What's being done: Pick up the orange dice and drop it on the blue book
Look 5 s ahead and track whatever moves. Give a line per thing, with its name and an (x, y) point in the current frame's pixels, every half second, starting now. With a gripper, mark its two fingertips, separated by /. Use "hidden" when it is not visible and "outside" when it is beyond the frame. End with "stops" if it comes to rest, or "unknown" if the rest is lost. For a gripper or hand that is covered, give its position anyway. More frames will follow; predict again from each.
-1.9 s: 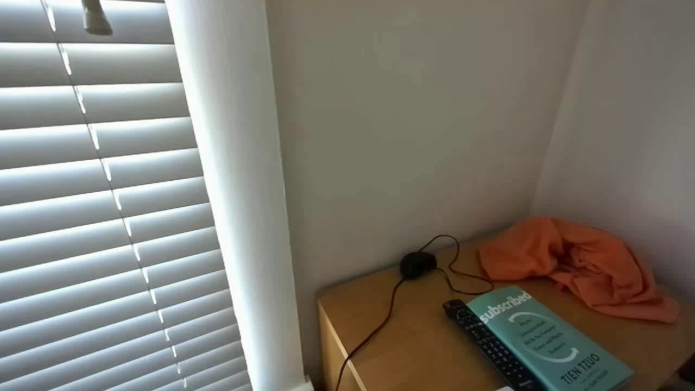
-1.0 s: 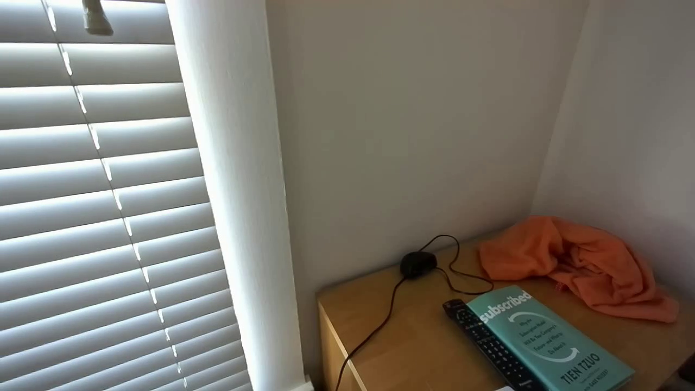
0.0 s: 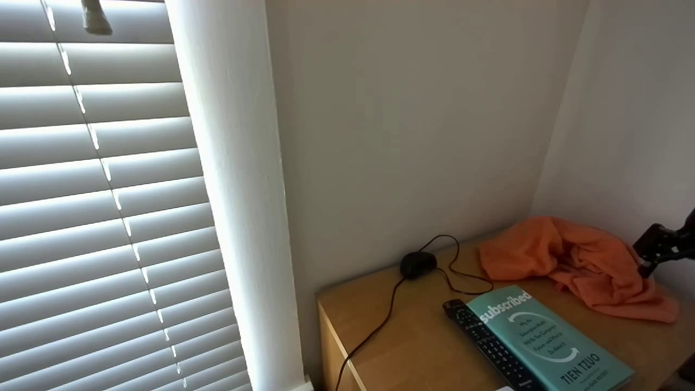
gripper: outside/(644, 276) (674, 287)/(617, 270) (613, 288)/(566, 272) (588, 287)/(549, 274) (579, 288)/(548, 277) (578, 290)/(546, 278) (576, 294)/(553, 284) (568, 290)/(559, 286) (566, 291)/(557, 287) (565, 297)/(552, 291) (589, 299)/(551, 284)

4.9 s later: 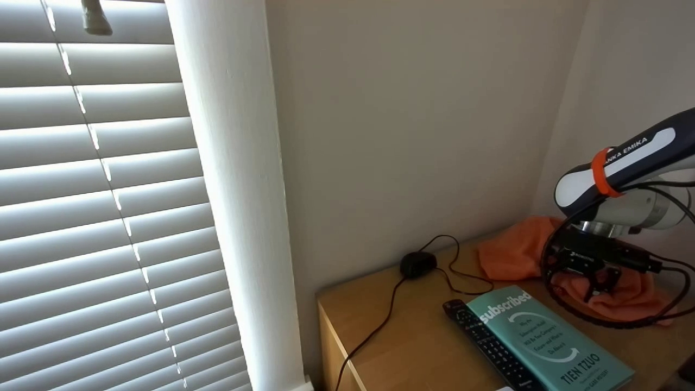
orange dice: (558, 291) (558, 291) (558, 291) (558, 291) (557, 291) (554, 289) (554, 281) (555, 276) (554, 281) (561, 276) (571, 274)
gripper: (585, 299)/(550, 286) (599, 293)/(555, 278) (588, 298)/(544, 282) (583, 298)/(543, 284) (567, 295)/(543, 286) (558, 293)/(549, 290) (557, 281)/(548, 278) (561, 274)/(552, 271) (557, 286)/(547, 283) (567, 277)/(556, 274) (583, 276)/(564, 271)

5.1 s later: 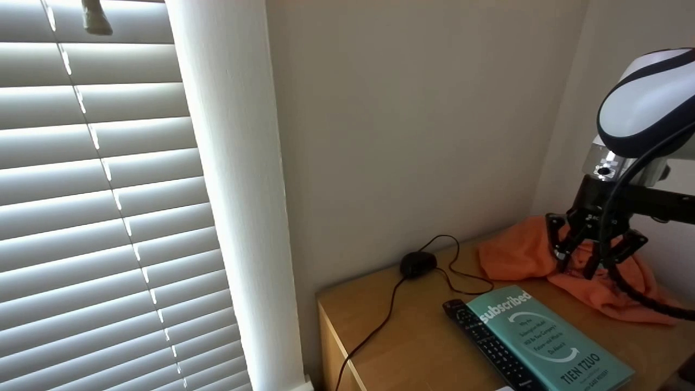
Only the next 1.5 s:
orange dice: (572, 274) (529, 320) stops
gripper: (585, 276)/(563, 270) (605, 275)/(552, 263) (610, 275)/(554, 263) (611, 275)/(554, 264)

